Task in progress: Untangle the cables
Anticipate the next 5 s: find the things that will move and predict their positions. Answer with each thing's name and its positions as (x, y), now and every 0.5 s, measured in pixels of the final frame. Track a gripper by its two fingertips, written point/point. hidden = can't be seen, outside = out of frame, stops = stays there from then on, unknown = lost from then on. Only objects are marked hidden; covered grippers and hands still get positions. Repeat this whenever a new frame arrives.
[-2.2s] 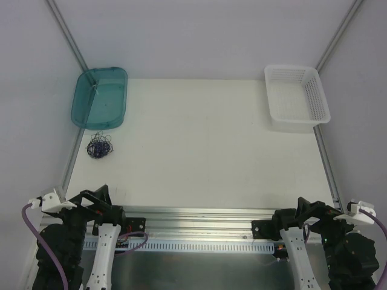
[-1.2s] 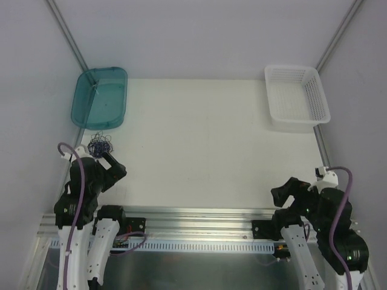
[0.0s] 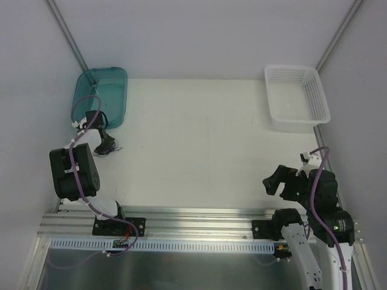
tangled bundle of purple and black cables: (106, 146) (160, 159) (194, 172) (201, 177) (201, 177) (194, 172) (236, 172) (250, 174) (213, 178) (198, 180) (193, 177)
single thin dark cable: (107, 147) (161, 159) (195, 172) (202, 176) (203, 176) (204, 168) (238, 168) (248, 169) (218, 174) (210, 182) (207, 180)
robot's left gripper: (109, 149)/(110, 148) (161, 157)/(162, 157) (192, 183)/(192, 184) (195, 185)/(195, 185) (196, 185)/(197, 185) (187, 181)/(190, 181) (164, 173)/(167, 171) (161, 179)/(178, 173) (173, 178)/(190, 175) (177, 184)/(194, 182) (184, 183)/(201, 181)
robot's right gripper: (265, 180)/(286, 184) (252, 178)/(269, 180) (228, 181)/(244, 179) (211, 177)/(220, 175) (206, 174)/(208, 173) (221, 163)/(221, 163) (245, 152)/(245, 152) (240, 165)/(240, 165) (230, 155)/(230, 155) (227, 179)/(227, 179) (225, 176)/(225, 176)

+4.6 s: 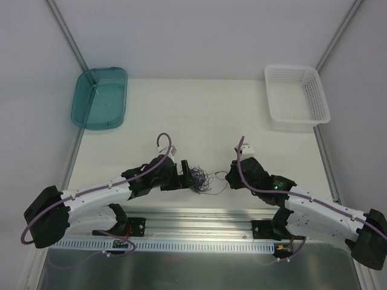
tangled bundle of purple and black cables: (197, 180) (192, 176) (179, 168) (171, 167) (169, 170) (168, 172) (167, 172) (159, 170) (150, 167) (148, 166) (152, 166)
single thin dark cable: (209, 182) (206, 179) (210, 176) (199, 173) (187, 169) (186, 170) (186, 170) (192, 171) (218, 161) (219, 168) (216, 175)
robot's left gripper: (178, 185)/(196, 183) (185, 184)/(197, 181) (181, 169)/(181, 169) (167, 175)/(168, 175) (166, 176)/(167, 176) (165, 178)/(166, 177) (165, 178)/(165, 178) (158, 176)/(159, 176) (144, 173)/(145, 173) (143, 174)/(144, 173) (151, 174)/(152, 174)
robot's right gripper: (226, 177)/(226, 177) (224, 176)/(224, 176) (247, 166)/(247, 166) (238, 183)/(253, 182) (215, 178)/(228, 174) (203, 164)/(213, 163) (196, 155)/(207, 158) (216, 155)/(216, 155) (296, 130)/(296, 130) (294, 132)/(294, 132) (233, 160)/(247, 160)

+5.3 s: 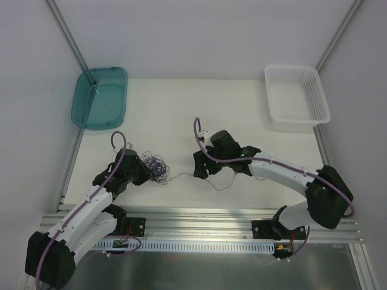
tangled bundle of purple and black cables: (155, 167) (158, 168) (158, 167) (166, 171) (182, 180) (195, 187) (196, 188) (183, 179) (160, 168) (143, 169) (143, 172)
single thin dark cable: (216, 178) (216, 179) (218, 187) (222, 193) (226, 195) (230, 197) (231, 199) (232, 194) (237, 186) (243, 180) (236, 183)
robot's left gripper: (153, 174)/(154, 174) (156, 175)/(156, 175) (155, 173)/(156, 172) (150, 169)/(152, 168) (143, 169)/(146, 165) (154, 172)/(169, 162) (184, 182)/(201, 180) (192, 185)/(193, 185) (153, 167)/(154, 167) (140, 172)/(142, 170) (137, 166)/(154, 157)
robot's right gripper: (195, 174)/(205, 168) (172, 178)/(179, 169) (176, 188)/(176, 188) (190, 184)/(190, 184) (207, 178)/(207, 178) (208, 176)/(208, 176) (210, 178)/(210, 178) (215, 177)/(215, 177) (238, 167)/(238, 167) (248, 158)/(248, 158) (244, 172)/(248, 172)

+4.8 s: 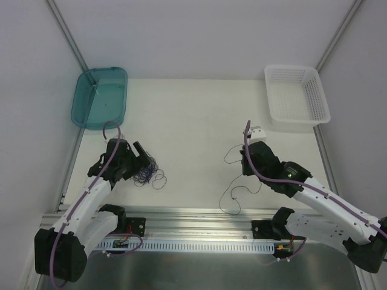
single thin dark cable: (239, 181) (230, 186) (230, 188) (224, 187) (218, 186) (213, 185) (213, 185) (210, 184) (202, 183) (202, 179) (202, 179)
robot's left gripper: (138, 170)/(152, 161) (140, 165)/(157, 158) (145, 172)/(161, 167) (145, 174)/(161, 170) (146, 176)/(162, 171) (148, 176)/(164, 173) (148, 176)/(164, 173) (149, 176)/(165, 173) (168, 181)/(182, 180) (193, 182)/(204, 182) (198, 176)/(208, 178)
robot's right gripper: (243, 161)/(243, 161) (242, 192)/(252, 192) (233, 200)/(241, 199) (222, 196)/(227, 195) (211, 185)/(213, 185) (208, 177)/(213, 176) (208, 181)/(210, 180) (206, 180)/(206, 180) (199, 170)/(199, 170) (205, 165)/(205, 165) (204, 166)/(204, 166)

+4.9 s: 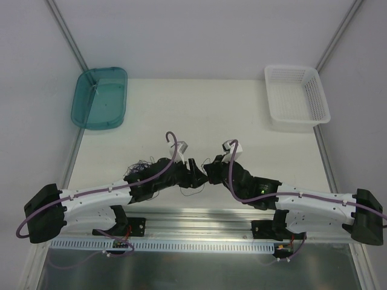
single thin dark cable: (202, 179) (201, 182) (199, 188) (198, 187) (198, 187) (197, 180) (202, 169) (203, 169) (204, 173) stops
robot's left gripper: (199, 176)/(208, 178) (186, 168)/(196, 178) (189, 165)/(197, 178) (193, 167)/(198, 179) (196, 172)/(197, 174) (194, 171)/(194, 171) (186, 164)/(186, 165) (188, 166)/(189, 167) (193, 171)/(194, 172) stops
robot's right gripper: (205, 165)/(205, 165) (204, 167)/(204, 167) (200, 171)/(200, 171) (198, 171)/(198, 171) (197, 170)/(197, 170) (205, 168)/(205, 168) (217, 168)/(217, 168) (212, 167)/(214, 167) (199, 168)/(203, 168) (198, 169)/(201, 170) (197, 171)/(200, 171)

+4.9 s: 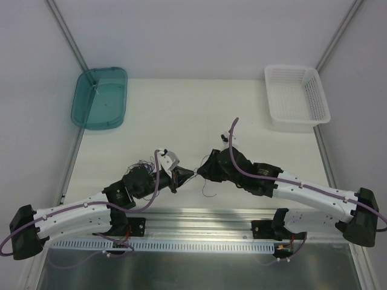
single thin dark cable: (202, 175) (198, 177) (198, 169) (200, 171) (203, 173) (203, 174) (204, 174) (201, 170) (196, 166) (195, 165) (198, 168)
robot's left gripper: (194, 172)/(194, 172) (193, 172)/(193, 173) (188, 177)/(189, 178) (185, 174)/(193, 185) (196, 171)/(204, 182) (200, 176)/(204, 181) (200, 174)/(200, 175) (186, 167)/(187, 167) (171, 163)/(171, 163) (180, 169)/(180, 169) (189, 174)/(189, 175)
robot's right gripper: (198, 170)/(201, 171) (198, 171)/(198, 171) (209, 167)/(209, 167) (212, 166)/(212, 166) (206, 166)/(206, 166) (206, 167)/(206, 167) (209, 167)/(209, 167) (216, 171)/(216, 171) (237, 169)/(237, 169) (206, 164)/(213, 162) (204, 171)/(209, 164)

